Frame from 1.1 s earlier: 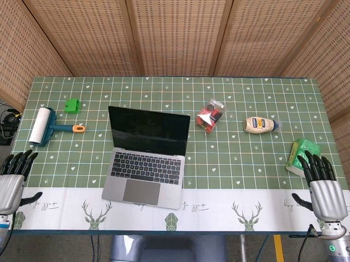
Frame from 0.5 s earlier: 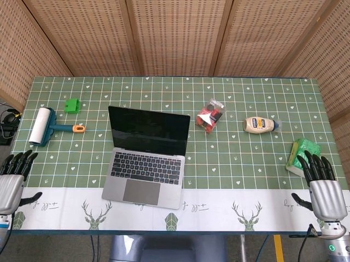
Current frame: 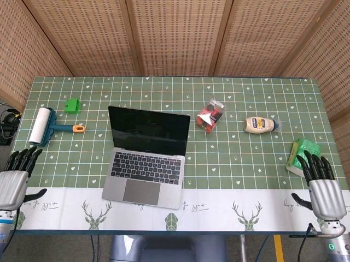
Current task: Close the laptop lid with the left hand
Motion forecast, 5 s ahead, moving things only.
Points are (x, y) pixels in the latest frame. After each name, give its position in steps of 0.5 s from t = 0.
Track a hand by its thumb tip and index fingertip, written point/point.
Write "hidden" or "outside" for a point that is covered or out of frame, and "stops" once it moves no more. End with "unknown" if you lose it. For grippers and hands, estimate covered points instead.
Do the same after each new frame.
gray laptop: (147, 157) (147, 157) (147, 157) (147, 157) (146, 158) (146, 161) (145, 166) (145, 173) (144, 178) stops
left robot hand: (46, 189)/(42, 150) (78, 158)/(83, 126) (114, 128)/(128, 106) (141, 119)/(154, 103) (154, 122)/(161, 112) (152, 126)/(161, 118) (149, 135)/(159, 127) (150, 149)/(159, 142) (145, 164)/(155, 158) (136, 178)/(145, 174) (131, 187)/(139, 185)
right robot hand: (292, 193)/(297, 156) (296, 192)/(303, 153) (301, 189)/(311, 150) (306, 187)/(317, 148) (308, 186)/(320, 148) (304, 188)/(316, 149) (303, 189)/(313, 150) (302, 190)/(311, 151) (301, 191)/(310, 152) (300, 192)/(308, 153) (299, 193)/(307, 154)

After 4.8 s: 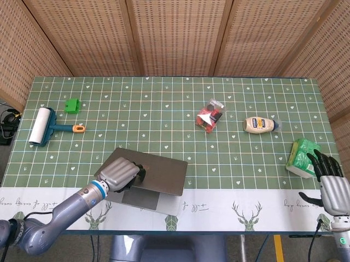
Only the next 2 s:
left robot hand: (132, 185)/(141, 181) (129, 192)/(137, 191) (127, 197)/(136, 197) (121, 192)/(131, 184) (97, 185)/(107, 152)

